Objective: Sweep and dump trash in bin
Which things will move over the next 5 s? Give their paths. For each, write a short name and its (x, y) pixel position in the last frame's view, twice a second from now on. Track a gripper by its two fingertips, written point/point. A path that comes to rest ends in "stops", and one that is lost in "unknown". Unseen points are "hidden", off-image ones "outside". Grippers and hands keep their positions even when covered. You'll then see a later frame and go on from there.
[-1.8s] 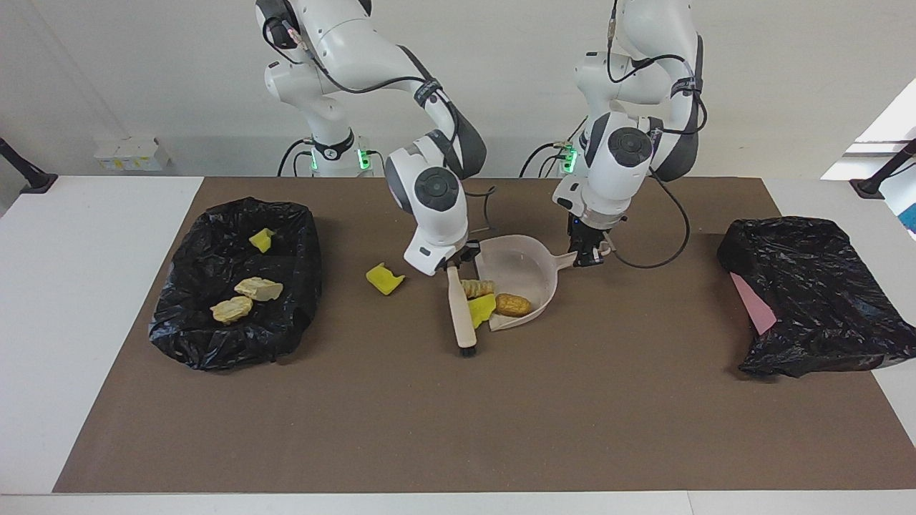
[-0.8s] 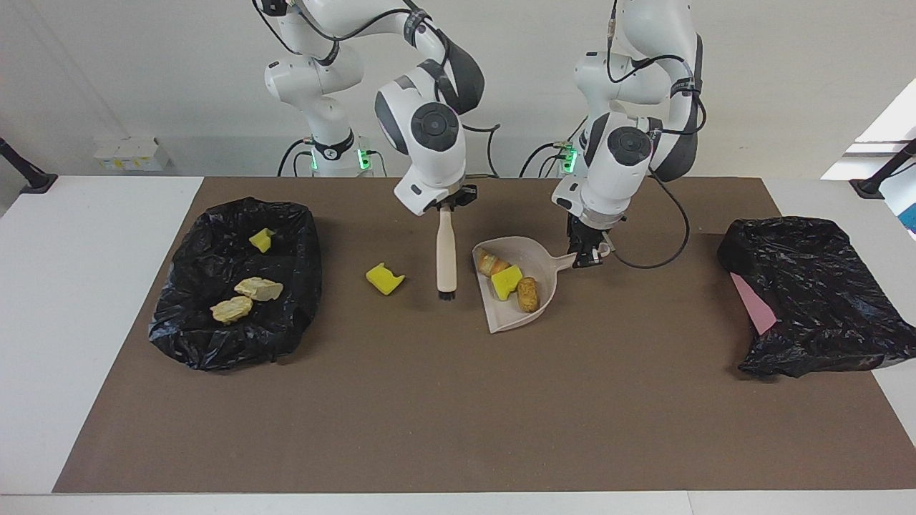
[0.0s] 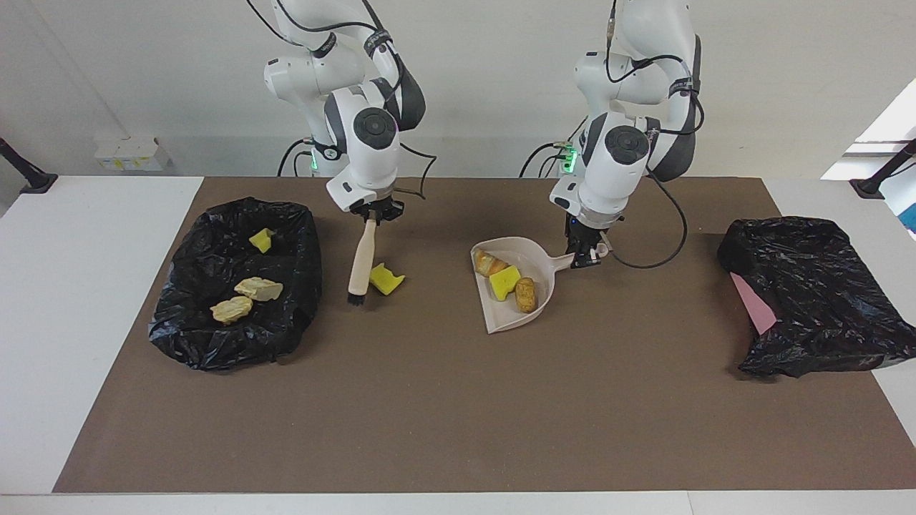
beige hand brush: (364, 257) (351, 257) (404, 263) (470, 263) (487, 249) (488, 233) (483, 225) (476, 208) (486, 189) stops
pale pink dustpan: (515, 280) (514, 280) (514, 280) (514, 280) (514, 282) (513, 284) (521, 289) (549, 297) (605, 290) (664, 269) (724, 252)
yellow sponge piece: (504, 282) (502, 282) (504, 281) (509, 279) (524, 278) (527, 280) (534, 285) (562, 292) (618, 287) (676, 266) (734, 249)
yellow sponge piece: (384, 279) (384, 279) (426, 286) (486, 293) (504, 284) (509, 279) (512, 285) (541, 291) (596, 286) (654, 264) (713, 247)
brown potato-like lump: (525, 295) (524, 293) (524, 293) (527, 293) (529, 297) (530, 301) (538, 306) (568, 313) (623, 310) (683, 290) (743, 272)
striped bread piece: (491, 265) (490, 263) (491, 263) (498, 265) (511, 263) (512, 267) (516, 270) (539, 274) (592, 266) (648, 247) (705, 231)
robot's left gripper: (570, 257)/(575, 267) (568, 256)/(573, 267) (568, 256)/(573, 267) (568, 256)/(573, 267) (569, 261)/(573, 272) (570, 267)/(573, 278) (577, 270)/(581, 281) (609, 280)/(614, 291) (668, 277)/(673, 289) (736, 256)/(742, 269) (795, 233)/(802, 245)
robot's right gripper: (368, 220)/(378, 222) (356, 219)/(366, 222) (411, 229)/(421, 230) (473, 229)/(482, 229) (484, 212)/(494, 211) (482, 195)/(492, 194) (475, 188)/(485, 187) (467, 176)/(476, 175) (478, 163)/(487, 162) stops

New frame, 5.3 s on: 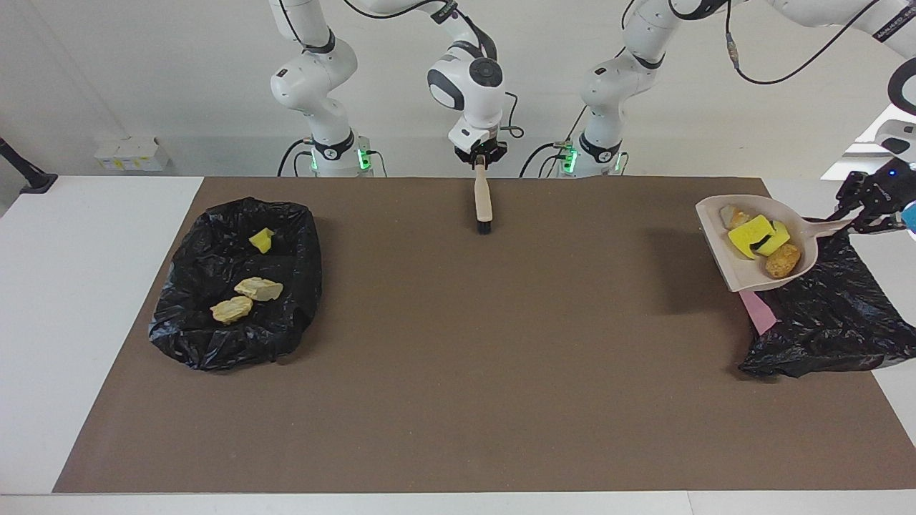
pale pink dustpan: (761, 242) (811, 247) (846, 259) (870, 262) (891, 258) (899, 253) (869, 253) (792, 263) (694, 271) (604, 284) (546, 292)
yellow sponge piece: (771, 237) (823, 239) (852, 249) (818, 273) (799, 285) (801, 286) (801, 286) hidden (801, 286) stops
yellow sponge piece: (750, 236) (798, 241) (823, 255) (831, 257) (840, 268) (846, 280) stops
brown potato-like lump: (781, 260) (837, 262) (867, 273) (826, 295) (799, 302) (796, 299) (796, 299) hidden (796, 299) stops
striped bread piece: (741, 220) (790, 226) (820, 238) (802, 255) (791, 262) (794, 263) (794, 263) hidden (794, 263) stops
robot's left gripper: (835, 222)/(842, 234) (891, 215)/(901, 226) outside outside outside outside outside (869, 206)/(881, 219) (749, 221)/(760, 232) (643, 231)/(654, 240) (571, 233)/(584, 238)
robot's right gripper: (474, 168)/(485, 168) (470, 173)/(498, 173) (432, 175)/(469, 179) (345, 172)/(389, 176) (288, 156)/(337, 162) (256, 167)/(308, 174) (254, 167)/(306, 173) (242, 169)/(294, 176) (235, 166)/(287, 172) stops

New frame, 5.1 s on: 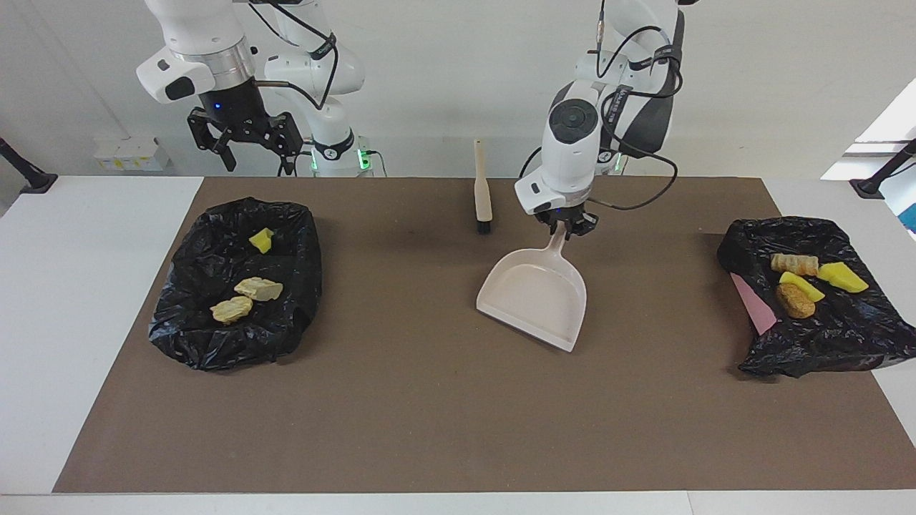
pale pink dustpan: (535, 293) (496, 288) (486, 283) stops
robot's left gripper: (557, 233)/(570, 238) (500, 233)/(512, 235) (478, 230)/(491, 230) (471, 231)/(508, 231) (542, 263)/(580, 259) (613, 275)/(654, 277) (679, 253)/(724, 255) (706, 209)/(753, 210) (704, 192)/(751, 194) (707, 183)/(757, 187) (706, 184)/(755, 189)

